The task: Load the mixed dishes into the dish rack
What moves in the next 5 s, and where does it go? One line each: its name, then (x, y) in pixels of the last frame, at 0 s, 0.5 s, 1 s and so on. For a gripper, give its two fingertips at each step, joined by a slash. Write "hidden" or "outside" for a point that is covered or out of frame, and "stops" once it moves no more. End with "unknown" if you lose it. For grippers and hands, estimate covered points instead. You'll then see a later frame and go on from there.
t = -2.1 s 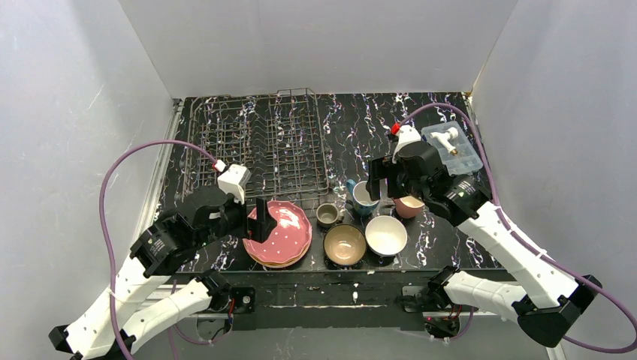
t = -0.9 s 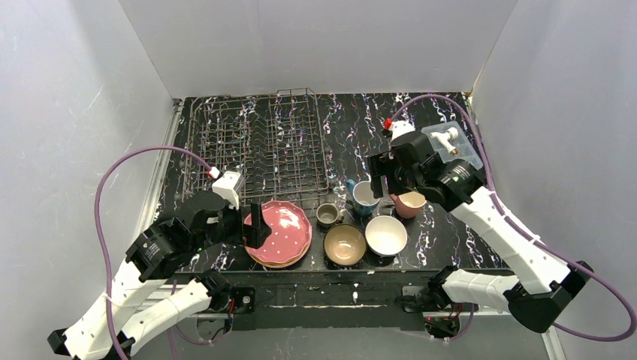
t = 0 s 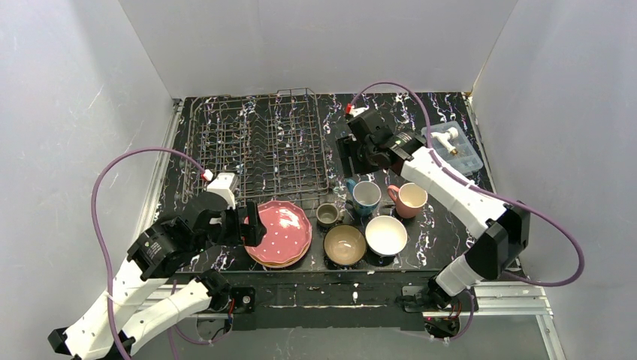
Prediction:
wire dish rack: (258, 148) (258, 148) (258, 148) (258, 148) (260, 147) (263, 146) (268, 144) (288, 137) (307, 133) (321, 132) (320, 134)
robot's left gripper: (236, 224)/(265, 229) (238, 224)/(266, 232) (247, 223)/(272, 236) stops
robot's right gripper: (344, 172)/(368, 166) (322, 165)/(342, 160) (315, 166)/(329, 163) (318, 166)/(327, 164) (323, 164)/(326, 164) (328, 160)/(329, 160) (338, 154)/(339, 154) (355, 148)/(356, 148) (381, 150)/(382, 150) (389, 150)/(390, 150) (388, 154)/(390, 154)

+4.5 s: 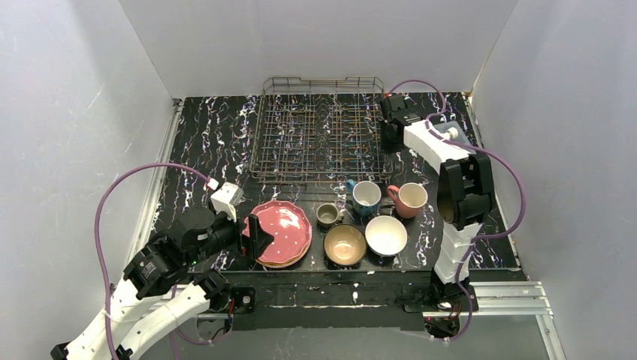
robot's right gripper: (389, 150)/(390, 150) (389, 153)/(390, 153) (388, 154)/(389, 154) (387, 154)/(388, 154) (378, 156)/(379, 155) (381, 157)/(383, 157) (392, 160)/(393, 160) (390, 159)/(394, 160) (388, 152)/(404, 153) (394, 145)/(412, 147) (394, 164)/(414, 164)

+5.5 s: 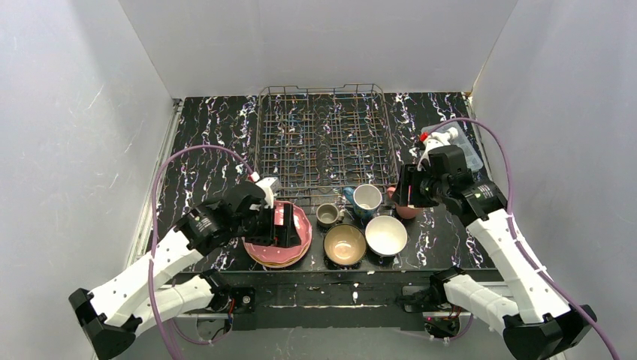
dark bowl with tan interior: (344, 245) (344, 245) (344, 245) (344, 245) (345, 245) (346, 245) (346, 245) (341, 241) (332, 232) (318, 220) (312, 223)
robot's left gripper: (275, 237)/(300, 242) (296, 243)/(322, 248) (308, 244)/(329, 246) (316, 246)/(331, 247) (322, 247)/(332, 248) (326, 248)/(328, 248) (326, 246)/(327, 246) (322, 240)/(323, 240) (314, 232)/(314, 232) (299, 220)/(300, 221) (296, 222)/(297, 222)
robot's right gripper: (391, 198)/(409, 197) (375, 208)/(392, 206) (365, 210)/(382, 208) (369, 206)/(387, 205) (372, 209)/(390, 208) (372, 210)/(390, 209) (374, 212)/(392, 210) (372, 211)/(393, 209) (355, 207)/(380, 203) (332, 209)/(349, 206) (318, 214)/(331, 213)

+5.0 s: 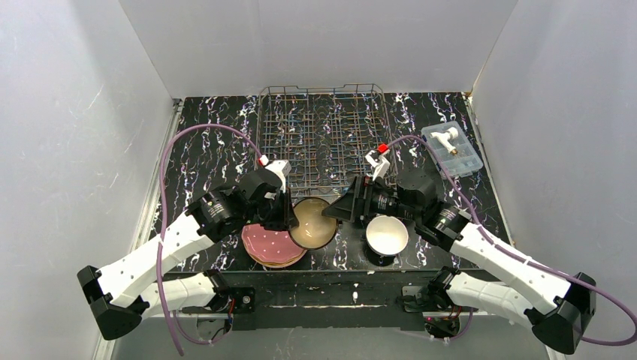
dark bowl with tan interior: (313, 223) (311, 223) (311, 222) (313, 222) (314, 222) (314, 222) (315, 223) (317, 221) (318, 213) (322, 194) (331, 159)
robot's left gripper: (297, 222)/(297, 222) (295, 221)/(296, 222) (296, 221)/(297, 221) (299, 220)/(299, 220) (299, 220)/(300, 220) (299, 221)/(300, 221) (297, 216)/(308, 218) (289, 211)/(306, 215) (271, 209)/(289, 214) (257, 215)/(275, 220) (253, 222)/(269, 228)
robot's right gripper: (322, 211)/(336, 210) (314, 218)/(327, 216) (309, 224)/(319, 224) (303, 227)/(312, 227) (302, 227)/(310, 228) (302, 229)/(310, 230) (304, 230)/(314, 230) (307, 228)/(319, 228) (309, 215)/(325, 213) (315, 192)/(335, 189) (328, 152)/(350, 148)

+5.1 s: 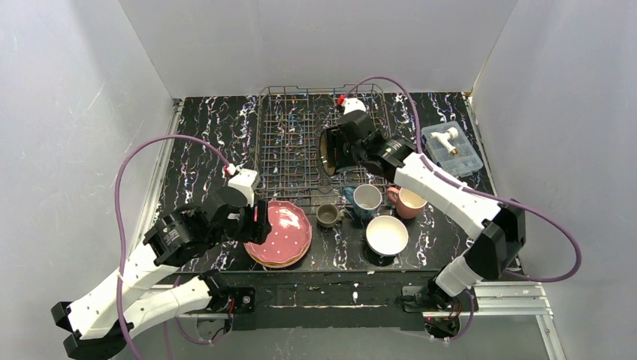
dark bowl with tan interior: (332, 153) (341, 141) (348, 132) (355, 122) (360, 120) (363, 121) (369, 119) stops
robot's right gripper: (326, 156)/(348, 153) (340, 135)/(361, 129) (345, 127)/(362, 118) (356, 122)/(370, 112) (362, 118)/(373, 108) (367, 117)/(377, 107) (371, 116)/(381, 105) (370, 118)/(381, 107) (371, 121)/(381, 111) (368, 124)/(382, 110) (364, 127)/(379, 113)

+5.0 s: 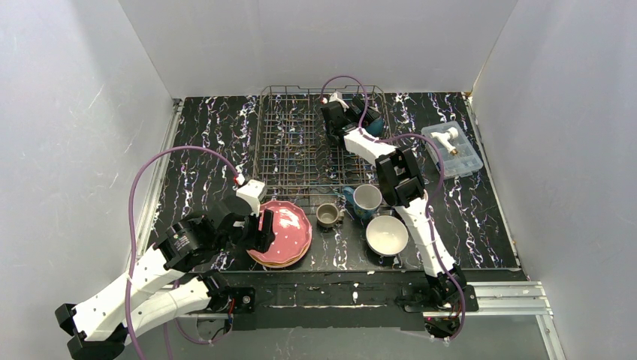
dark bowl with tan interior: (370, 123) (370, 123) (370, 124) (369, 125) (369, 126) (368, 127) (366, 127) (366, 128) (366, 130) (365, 133) (363, 134)
robot's left gripper: (257, 228)/(273, 236) (257, 228)/(273, 236) (257, 228)/(273, 236) (257, 228)/(273, 236) (257, 228)/(274, 236) (257, 228)/(274, 236) (257, 228)/(274, 236) (257, 228)/(274, 236) (258, 229)/(274, 237) (257, 228)/(275, 237) (255, 204)/(275, 211)
robot's right gripper: (364, 126)/(379, 113) (362, 128)/(378, 114) (361, 131)/(376, 117) (360, 134)/(375, 118) (359, 134)/(373, 118) (360, 139)/(375, 123) (360, 143)/(376, 128) (361, 145)/(377, 129) (359, 151)/(377, 135) (349, 155)/(368, 139) (344, 150)/(364, 136)

